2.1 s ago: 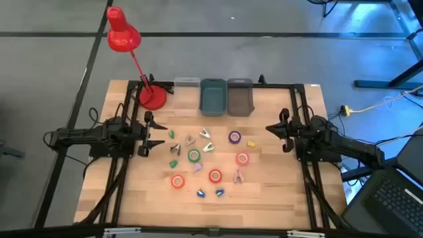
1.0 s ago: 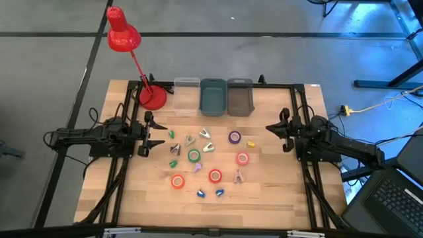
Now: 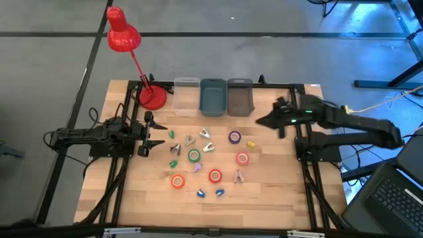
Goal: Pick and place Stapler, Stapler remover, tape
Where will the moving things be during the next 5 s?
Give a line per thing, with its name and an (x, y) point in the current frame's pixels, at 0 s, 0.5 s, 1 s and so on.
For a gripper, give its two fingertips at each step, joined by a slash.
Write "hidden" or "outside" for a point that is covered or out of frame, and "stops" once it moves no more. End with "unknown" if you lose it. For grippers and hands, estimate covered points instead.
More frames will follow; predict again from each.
purple tape roll: (235, 137) (235, 137) (235, 137) (235, 137) (235, 136) (235, 135) (227, 130) (221, 126) hidden hidden hidden
robot's right gripper: (254, 123)/(255, 122) (238, 136)/(239, 135) (233, 134)/(236, 128) (235, 137)/(236, 132) (236, 131)/(237, 127) (236, 130)/(236, 128) (236, 132)/(236, 132) (225, 130)/(225, 128) (226, 132)/(225, 124) (223, 133)/(223, 126) (223, 129)/(223, 122)

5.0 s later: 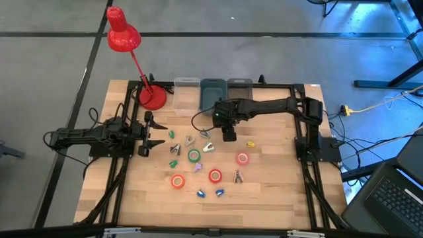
robot's right gripper: (223, 129)/(223, 122) (225, 131)/(224, 124) (224, 131)/(224, 130) (228, 112)/(228, 111) (238, 92)/(238, 91) (235, 99)/(235, 98) (235, 101)/(235, 100) (234, 101)/(237, 94) (239, 115)/(241, 109) (250, 142)/(251, 135) (252, 149)/(253, 143)

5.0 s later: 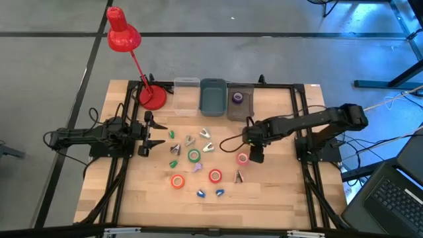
robot's right gripper: (252, 149)/(253, 143) (249, 148)/(251, 142) (251, 146)/(253, 140) (251, 146)/(252, 141) (248, 147)/(248, 145) (226, 123)/(227, 121) (210, 90)/(211, 88) (212, 97)/(212, 96) (211, 100)/(212, 98) (208, 102)/(211, 92) (208, 103)/(212, 93)

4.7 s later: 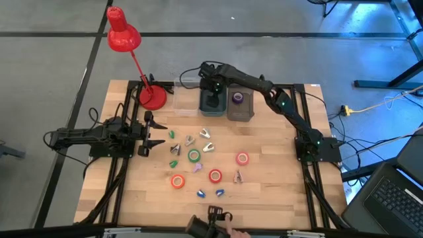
robot's left gripper: (168, 129)/(166, 141) (168, 130)/(166, 141) (168, 130)/(166, 141) (168, 130)/(166, 141) (168, 127)/(167, 138) (148, 102)/(145, 111) (165, 103)/(164, 114) (181, 126)/(183, 135) (184, 131)/(189, 140) (184, 133)/(191, 140) (184, 135)/(190, 143)
robot's right gripper: (212, 100)/(215, 90) (209, 103)/(212, 94) (210, 105)/(211, 100) (221, 101)/(222, 95) (246, 113)/(246, 108) (265, 128)/(265, 128) (271, 128)/(271, 128) (271, 128)/(271, 128) (271, 127)/(271, 126) stops

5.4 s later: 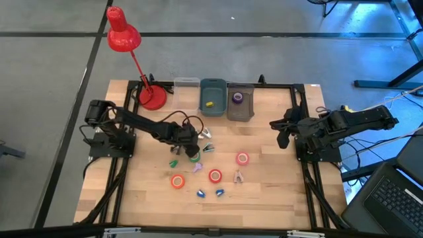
robot's left gripper: (188, 139)/(191, 142) (192, 146)/(192, 146) (194, 144)/(193, 148) (197, 135)/(194, 143) (200, 136)/(197, 144) (199, 135)/(197, 143) (197, 131)/(195, 139) (193, 131)/(192, 138) (194, 132)/(194, 132) (194, 132)/(194, 132) (187, 101)/(187, 101)

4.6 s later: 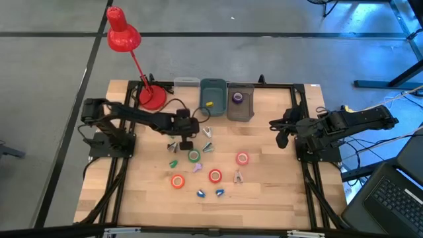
robot's left gripper: (193, 129)/(193, 129) (187, 95)/(187, 95) (189, 94)/(189, 94) (189, 102)/(189, 102) (186, 97)/(188, 102) (188, 92)/(191, 98) (183, 126)/(185, 133) (180, 125)/(183, 133) (180, 120)/(183, 128) stops
robot's right gripper: (270, 123)/(270, 122) (270, 121)/(271, 121) (270, 121)/(271, 120) (270, 121)/(271, 120) (270, 121)/(271, 121) (270, 122)/(271, 122) (260, 143)/(260, 142) (252, 165)/(252, 161) (244, 165)/(245, 159) (241, 167)/(242, 161) (241, 165)/(241, 164)

